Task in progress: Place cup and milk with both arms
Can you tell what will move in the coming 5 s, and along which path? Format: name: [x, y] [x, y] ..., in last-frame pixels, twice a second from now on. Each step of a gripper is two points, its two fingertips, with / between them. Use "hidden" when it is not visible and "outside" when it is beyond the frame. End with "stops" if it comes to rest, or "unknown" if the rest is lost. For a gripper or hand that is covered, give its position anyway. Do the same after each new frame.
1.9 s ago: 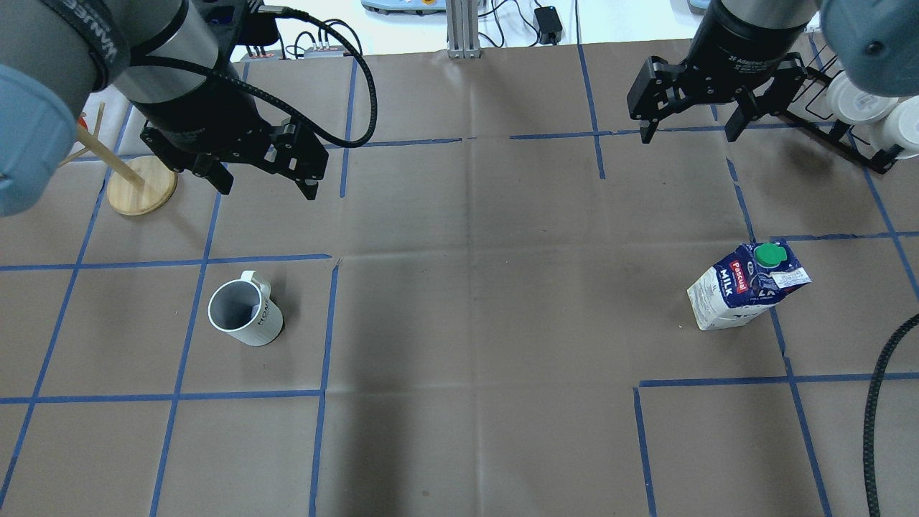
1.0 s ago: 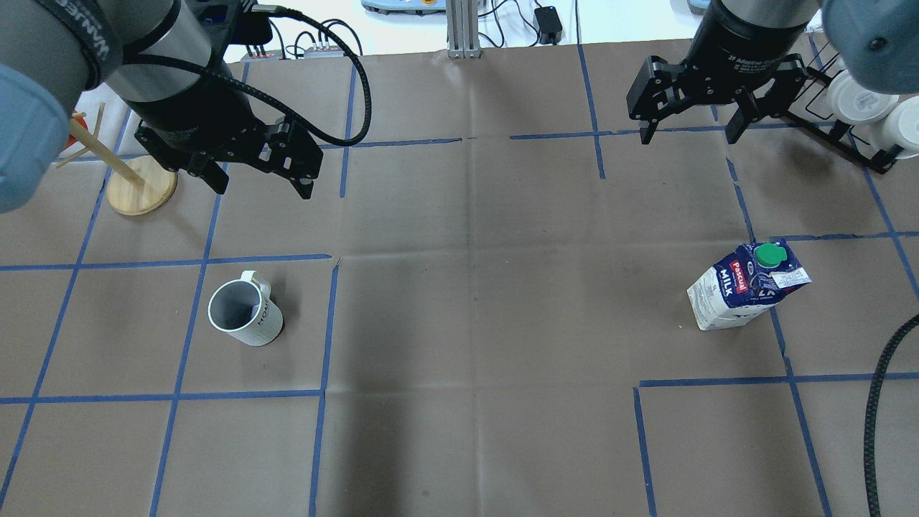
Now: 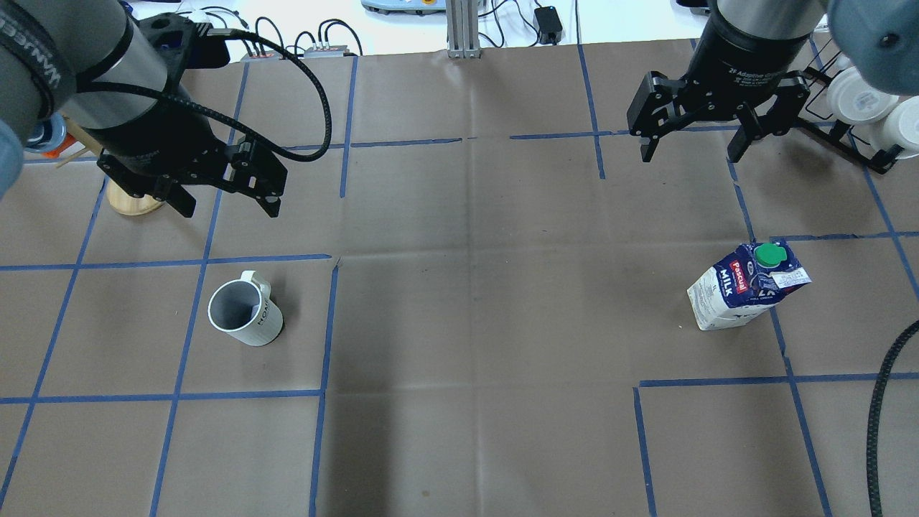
white mug: [246, 310] [246, 310] [246, 310] [246, 310] [246, 310] [246, 310] [246, 310] [246, 310] [246, 310] [250, 292] [283, 247]
robot's left gripper: [197, 210]/[274, 209] [175, 231]/[252, 228] [117, 251]/[187, 255] [63, 285]/[128, 282] [84, 272]/[142, 271] [147, 259]/[199, 263] [174, 282]/[223, 286] [188, 301]/[235, 303] [200, 312]/[239, 312] [219, 308]/[223, 308] [251, 246]/[253, 246]

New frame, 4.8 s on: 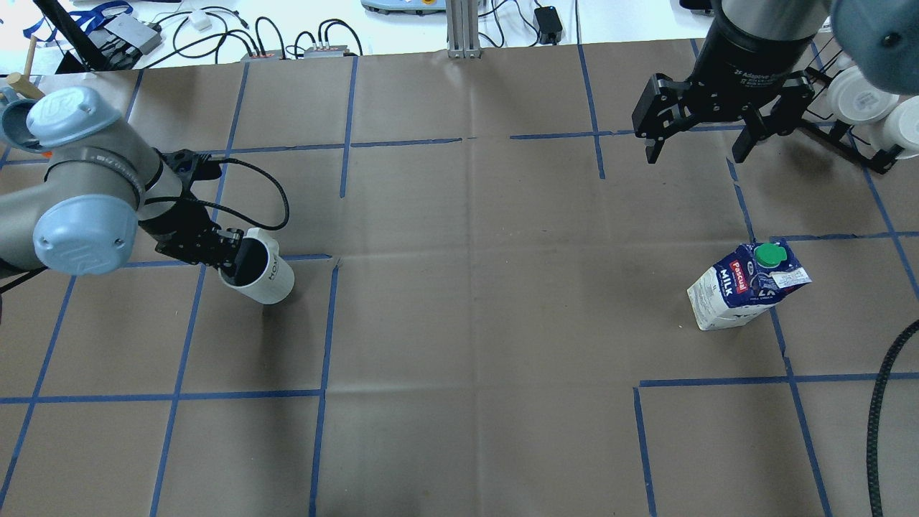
white mug: [257, 267] [327, 211] [396, 158] [445, 152] [444, 170] stops
robot's left gripper: [231, 274]/[233, 274] [296, 207]/[298, 207] [374, 155]/[376, 155] [421, 150]/[423, 150] [420, 170]/[422, 170] [409, 175]/[428, 174] [352, 148]/[410, 147] [244, 141]/[322, 142] [177, 198]/[267, 198] [164, 205]/[252, 201] [166, 192]/[253, 188]
robot's right gripper: [653, 157]/[733, 157] [654, 157]/[733, 156] [654, 157]/[733, 156] [653, 162]/[731, 161] [655, 172]/[732, 169] [655, 172]/[731, 169] [696, 171]/[773, 167] [777, 204]/[851, 195] [761, 234]/[828, 222] [733, 265]/[794, 253] [729, 267]/[788, 256]

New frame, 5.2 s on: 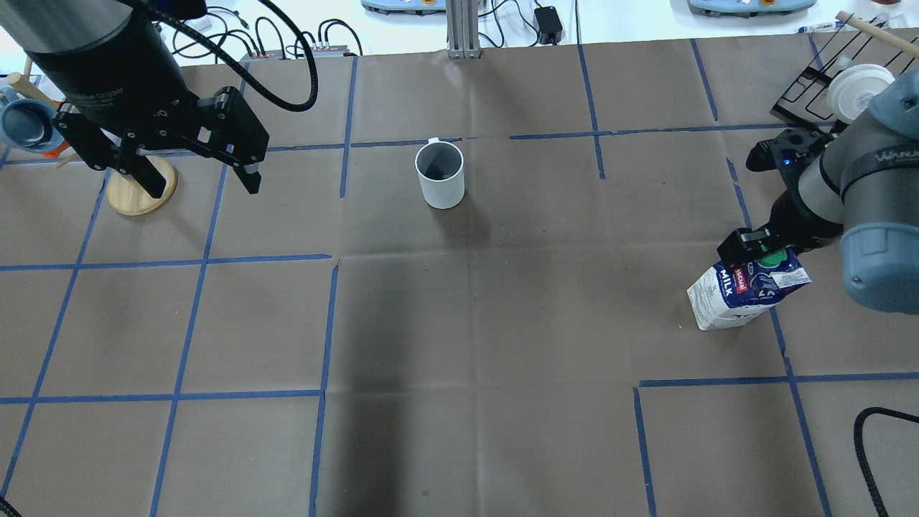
blue and white milk carton: [745, 286] [750, 264] [765, 213] [715, 140] [605, 107] [527, 105] [496, 122] [492, 134] stops
robot's left gripper: [166, 192]/[253, 187] [164, 192]/[252, 188] [164, 200]/[252, 196] [164, 204]/[252, 200] [163, 204]/[251, 200] [160, 205]/[248, 201] [154, 204]/[242, 201] [153, 204]/[242, 201] [151, 208]/[240, 206] [144, 226]/[232, 222] [129, 238]/[217, 231]
robot's right gripper: [730, 266]/[780, 256] [748, 244]/[777, 238] [768, 189]/[798, 184] [717, 113]/[748, 109] [592, 69]/[622, 66] [500, 71]/[528, 70] [490, 97]/[516, 97] [480, 107]/[509, 106] [470, 104]/[523, 102] [508, 79]/[566, 73] [572, 72]/[635, 65]

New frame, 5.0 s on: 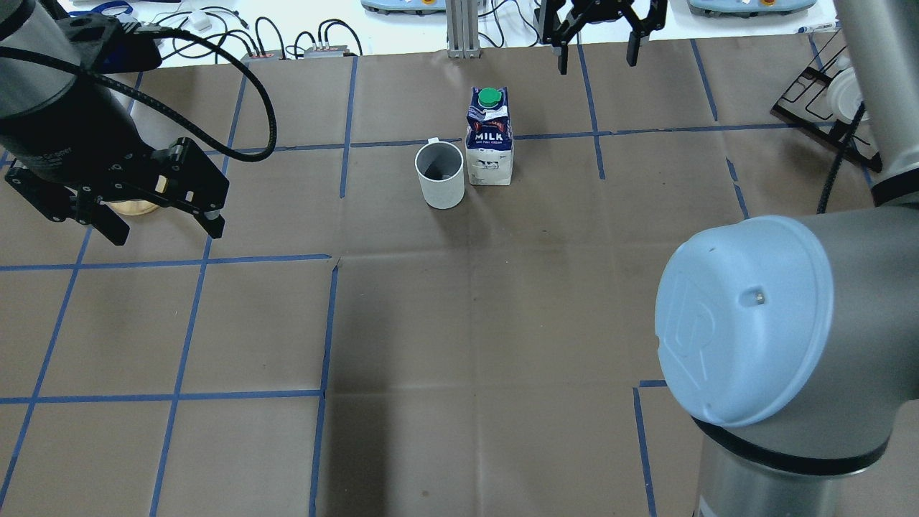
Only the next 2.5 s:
robot's right gripper: [568, 72]/[631, 64] [600, 93]/[662, 86] [638, 146]/[709, 140] [648, 191]/[725, 189] [647, 178]/[727, 182] [647, 179]/[725, 184]

